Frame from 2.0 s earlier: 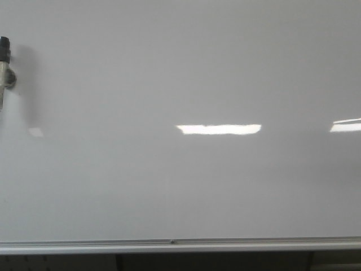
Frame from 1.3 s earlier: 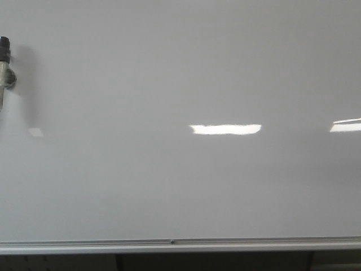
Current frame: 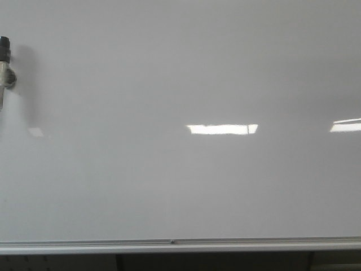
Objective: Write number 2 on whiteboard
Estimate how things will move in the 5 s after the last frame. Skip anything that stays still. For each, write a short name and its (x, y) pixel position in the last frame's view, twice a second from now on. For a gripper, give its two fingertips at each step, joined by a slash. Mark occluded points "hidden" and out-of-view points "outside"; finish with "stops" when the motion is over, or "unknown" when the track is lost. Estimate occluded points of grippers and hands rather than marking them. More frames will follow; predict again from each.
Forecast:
white marker with black cap and taped magnet: (3, 78) (3, 78) (3, 78) (3, 78) (3, 78) (3, 78) (3, 78) (3, 79) (29, 58) (59, 33) (90, 20)
left gripper: outside outside outside outside outside (16, 89)/(0, 89) (22, 100)/(0, 100) (14, 113)/(0, 111) (28, 99)/(16, 90) (44, 80)/(34, 66) (68, 73)/(57, 55)

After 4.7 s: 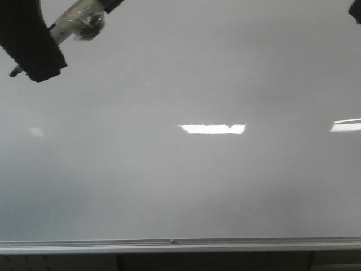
white marker with black cap and taped magnet: (71, 24) (102, 17) (130, 11) (145, 12) (230, 12) (314, 12) (331, 37) (304, 35) (300, 29) (300, 45) (299, 53)
left gripper: (51, 73)/(41, 56) (78, 73)/(67, 54) (103, 72)/(90, 52) (103, 73)/(90, 53) outside outside outside outside outside outside outside
right gripper: (360, 0)/(352, 14) outside outside outside outside outside (352, 32)/(354, 44) (315, 34)/(321, 44) (307, 34)/(313, 42) (306, 56)/(313, 65) (307, 65)/(315, 75)

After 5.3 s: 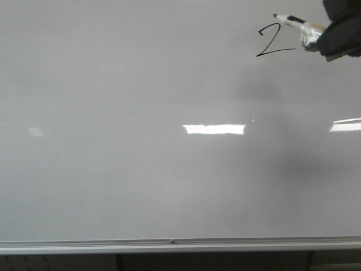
white marker with black cap and taped magnet: (311, 31) (303, 13) (291, 1) (292, 1) (291, 1) (297, 0) hidden hidden hidden (3, 52) (2, 63)
left gripper: outside outside outside outside (232, 17)/(226, 0) (236, 17)/(231, 0) outside outside outside (8, 67)/(0, 64) (10, 78)/(0, 76)
right gripper: (320, 45)/(328, 55) (354, 9)/(355, 24) (335, 0)/(333, 3) (335, 0)/(333, 4) (335, 0)/(333, 3) (347, 0)/(336, 4) (352, 0)/(336, 9) (353, 0)/(336, 10) (353, 0)/(336, 10) (353, 0)/(336, 10) (348, 0)/(332, 7)

